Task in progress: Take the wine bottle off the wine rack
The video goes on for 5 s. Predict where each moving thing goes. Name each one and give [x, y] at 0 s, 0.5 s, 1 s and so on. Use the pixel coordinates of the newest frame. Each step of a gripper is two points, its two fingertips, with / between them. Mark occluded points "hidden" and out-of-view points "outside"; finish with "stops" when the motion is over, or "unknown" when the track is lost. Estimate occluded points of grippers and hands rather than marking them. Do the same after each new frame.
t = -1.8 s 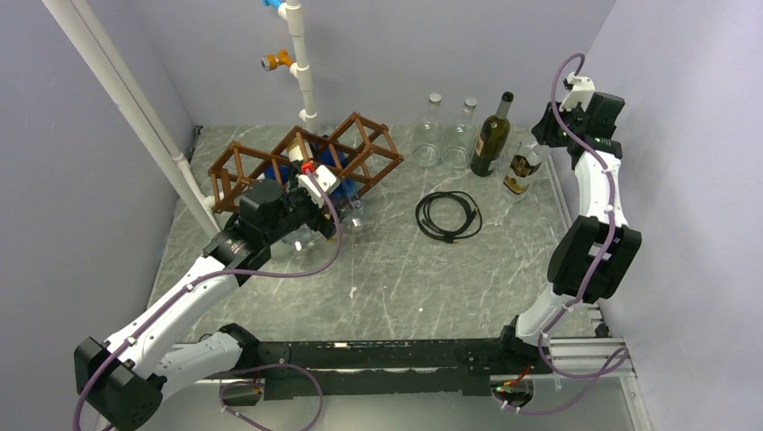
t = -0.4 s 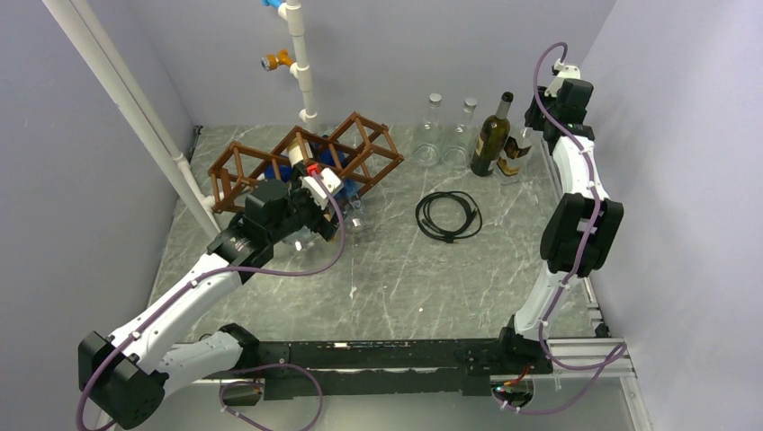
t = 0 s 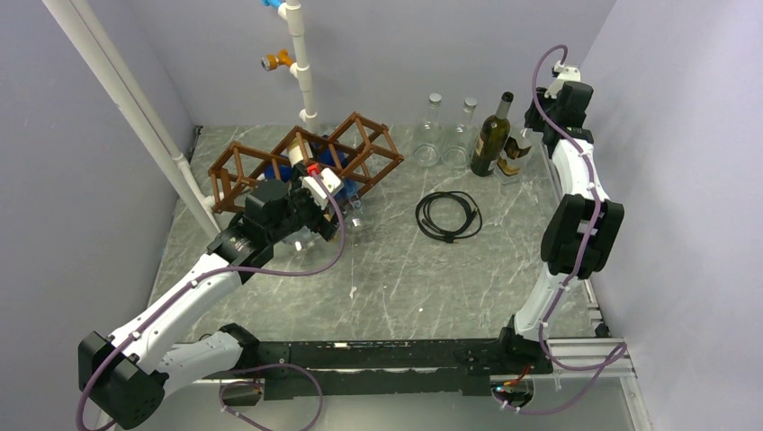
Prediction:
robot's left gripper: [322, 184]/[348, 212] [321, 184]/[347, 212] [319, 183]/[346, 211] [308, 178]/[337, 204] [304, 175]/[334, 201] [307, 177]/[337, 203] [314, 187]/[342, 211] [315, 202]/[343, 218] [309, 209]/[336, 217] [302, 213]/[333, 207] [276, 231]/[309, 227]
robot's right gripper: [527, 115]/[537, 116] [526, 106]/[549, 107] [527, 112]/[560, 113] [520, 155]/[557, 145] [494, 201]/[524, 183] [484, 210]/[509, 192] [479, 221]/[500, 201] [474, 229]/[494, 204] [474, 229]/[495, 202] [471, 231]/[489, 207] [470, 232]/[488, 210]

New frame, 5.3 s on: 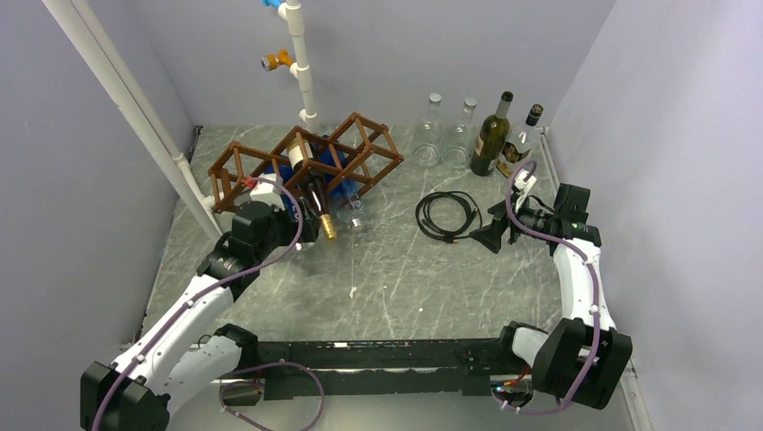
brown wine bottle with gold foil: [311, 183] [311, 183] [311, 183] [311, 184] [311, 185] [311, 187] [313, 193] [314, 202] [314, 212] [314, 217] [313, 221]
robot's left gripper: [288, 222]/[319, 219] [305, 213]/[333, 206] [310, 208]/[334, 200] [314, 210]/[337, 201] [318, 210]/[337, 202] [322, 208]/[335, 202] [322, 219]/[336, 215] [320, 228]/[335, 224] [319, 237]/[333, 234] [317, 242]/[332, 239] [316, 246]/[330, 243]
robot's right gripper: [470, 233]/[487, 210] [469, 234]/[486, 211] [469, 234]/[486, 211] [468, 234]/[485, 211] [468, 235]/[485, 212] [468, 235]/[485, 212] [468, 235]/[485, 212] [468, 235]/[485, 212] [468, 235]/[485, 212] [467, 235]/[485, 211] [457, 240]/[471, 214]

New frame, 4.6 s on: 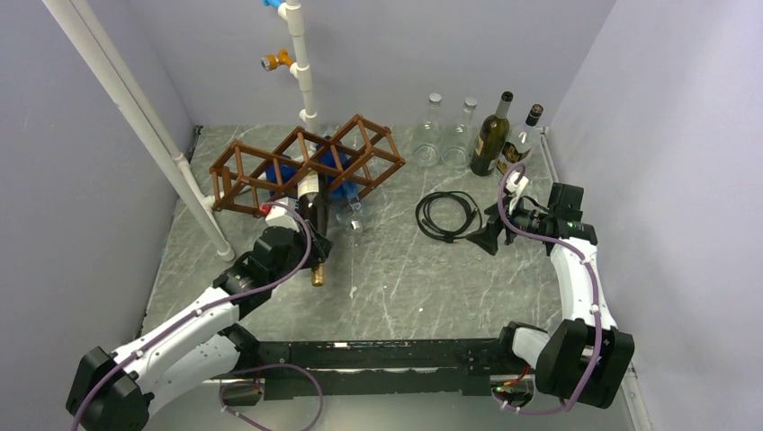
brown wine bottle with gold foil: [314, 219] [312, 222] [312, 224] [312, 225] [311, 226] [311, 227] [311, 228] [310, 230] [312, 235] [315, 238] [324, 242]
robot's left gripper: [316, 244]/[331, 241] [316, 248]/[330, 244] [315, 251]/[328, 247] [314, 253]/[328, 250] [314, 254]/[327, 251] [313, 255]/[326, 253] [313, 255]/[327, 253] [311, 257]/[325, 255] [313, 264]/[326, 262] [315, 269]/[328, 268] [319, 275]/[333, 275]
robot's right gripper: [467, 236]/[483, 212] [453, 242]/[466, 215] [420, 243]/[425, 215] [385, 224]/[393, 206] [326, 209]/[344, 206] [310, 207]/[331, 211] [305, 209]/[322, 215] [305, 211]/[320, 217] [307, 217]/[323, 223] [309, 222]/[328, 229] [314, 228]/[337, 235]

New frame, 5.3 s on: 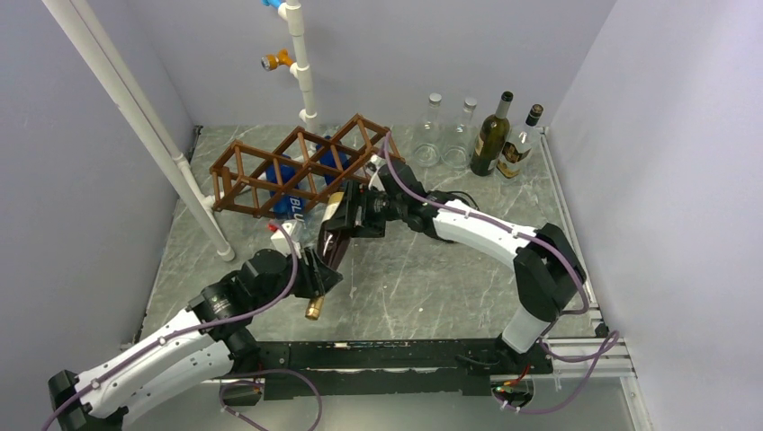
brown wine bottle with gold foil: [333, 244] [357, 243] [372, 251] [374, 252] [379, 253] [385, 255] [389, 253] [391, 252] [392, 252] stops
robot's left gripper: [328, 274]/[341, 275] [351, 271]/[364, 272] [358, 284]/[372, 285] [360, 281]/[374, 282] [363, 280]/[378, 281] [366, 280]/[381, 280] [371, 278]/[385, 278] [372, 277]/[386, 276] [371, 277]/[386, 276] [366, 263]/[388, 263] [361, 247]/[382, 251]
robot's right gripper: [326, 227]/[349, 234] [356, 223]/[377, 233] [372, 217]/[393, 229] [374, 220]/[394, 217] [403, 258]/[396, 220] [394, 269]/[381, 233] [382, 279]/[370, 244] [379, 274]/[369, 245] [379, 275]/[370, 246] [382, 272]/[373, 243] [385, 274]/[376, 246]

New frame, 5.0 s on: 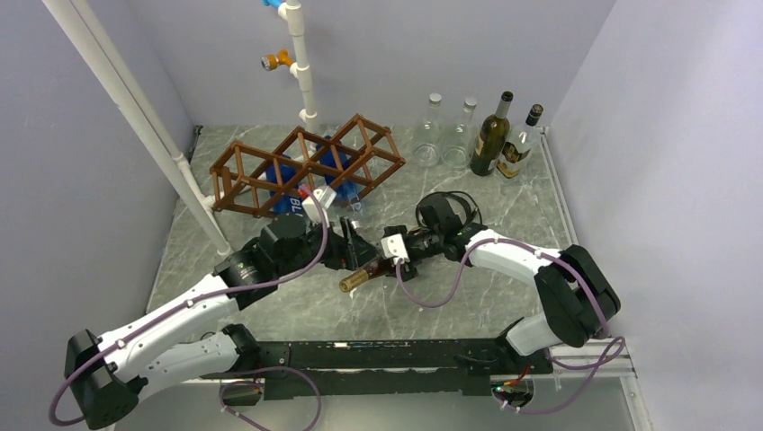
brown wine bottle with gold foil: [398, 254] [399, 250] [399, 243] [399, 239] [399, 236] [399, 234] [400, 233] [404, 231] [407, 229] stops
robot's left gripper: [359, 247]/[381, 251] [330, 242]/[350, 248] [327, 236]/[348, 254] [343, 231]/[363, 252] [350, 221]/[372, 244] [356, 213]/[376, 231] [365, 210]/[376, 220] [381, 203]/[388, 210] [400, 196]/[407, 203] [416, 188]/[422, 196] [425, 188]/[431, 197]
robot's right gripper: [385, 274]/[377, 246] [384, 270]/[377, 242] [383, 261]/[380, 232] [383, 254]/[382, 226] [383, 252]/[382, 225] [382, 252]/[382, 225] [382, 252]/[381, 225] [384, 252]/[382, 222] [403, 240]/[401, 208] [430, 233]/[430, 200] [437, 231]/[438, 199]

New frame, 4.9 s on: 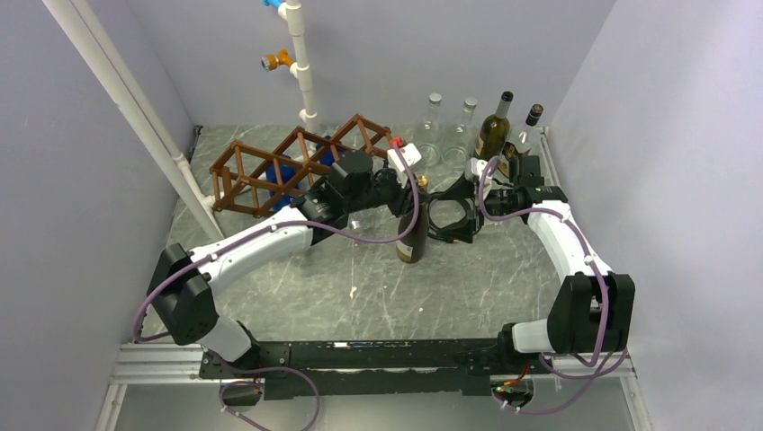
brown wine bottle with gold foil: [412, 227] [412, 227] [412, 227] [412, 227] [412, 227] [412, 227] [412, 227] [412, 227] [412, 227] [433, 221] [456, 212]
robot's left gripper: [425, 188]/[430, 196] [424, 175]/[442, 202] [388, 163]/[408, 190] [338, 182]/[361, 205] [320, 201]/[346, 223] [313, 199]/[341, 221] stops
robot's right gripper: [436, 231]/[438, 198] [437, 232]/[439, 200] [442, 230]/[445, 196] [449, 221]/[454, 185] [447, 214]/[453, 178] [438, 215]/[442, 179] [420, 204]/[422, 167] [413, 203]/[412, 178] [412, 201]/[412, 190] [432, 196]/[432, 186] [467, 179]/[470, 169]

